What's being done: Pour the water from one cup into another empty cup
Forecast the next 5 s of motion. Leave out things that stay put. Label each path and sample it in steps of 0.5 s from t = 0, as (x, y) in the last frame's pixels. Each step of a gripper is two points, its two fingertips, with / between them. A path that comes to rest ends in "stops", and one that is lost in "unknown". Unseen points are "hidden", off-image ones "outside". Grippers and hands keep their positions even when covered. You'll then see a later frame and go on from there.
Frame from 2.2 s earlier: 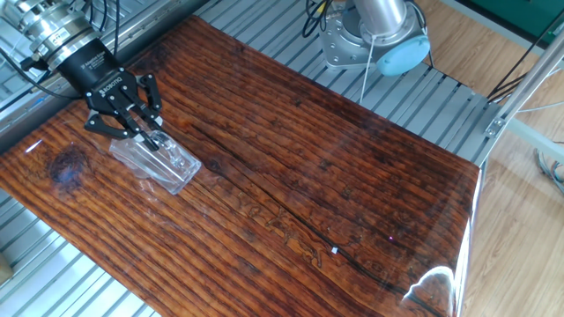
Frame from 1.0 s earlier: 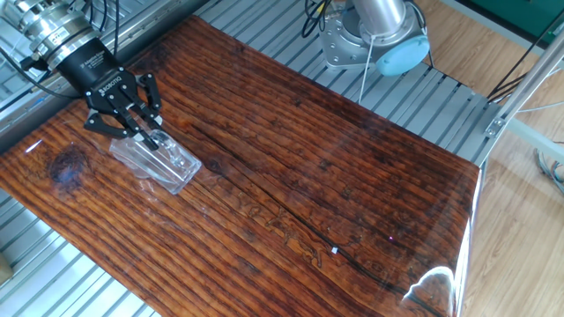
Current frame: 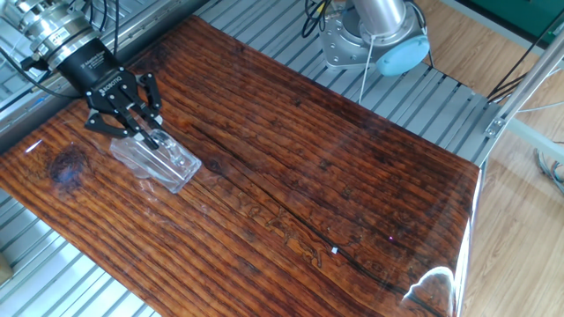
clear glass mug: (158, 156) (157, 153) (159, 151) (162, 149) (164, 145) (169, 145) (176, 147) (180, 146) (185, 149) (181, 158) (179, 160)
gripper: (167, 139)/(167, 140) (166, 141)/(166, 142) (166, 149)/(165, 150) (166, 149)/(165, 150) (166, 150)/(165, 151) (171, 155)/(170, 156) (175, 162)/(174, 163) (179, 157)/(178, 158) (173, 168)/(172, 167) (165, 176)/(165, 176) (163, 178)/(162, 178)

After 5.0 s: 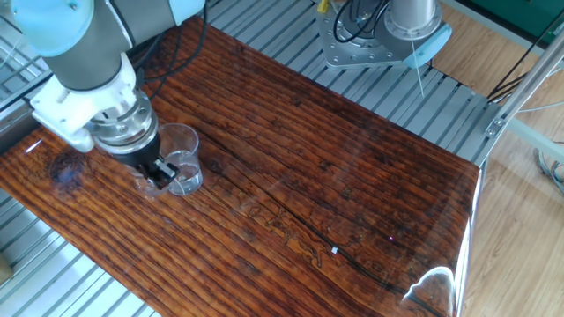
clear glass mug: (179, 160) (183, 154) (188, 148) (191, 144) (191, 146) stops
gripper: (163, 179)/(162, 178) (169, 167)/(169, 167) (174, 162)/(174, 161) (173, 166)/(172, 165) (172, 168)/(172, 167) (174, 170)/(168, 165) (179, 174)/(164, 163) (184, 176)/(162, 161) (176, 172)/(154, 158) (165, 165)/(156, 160) (158, 155)/(158, 154)

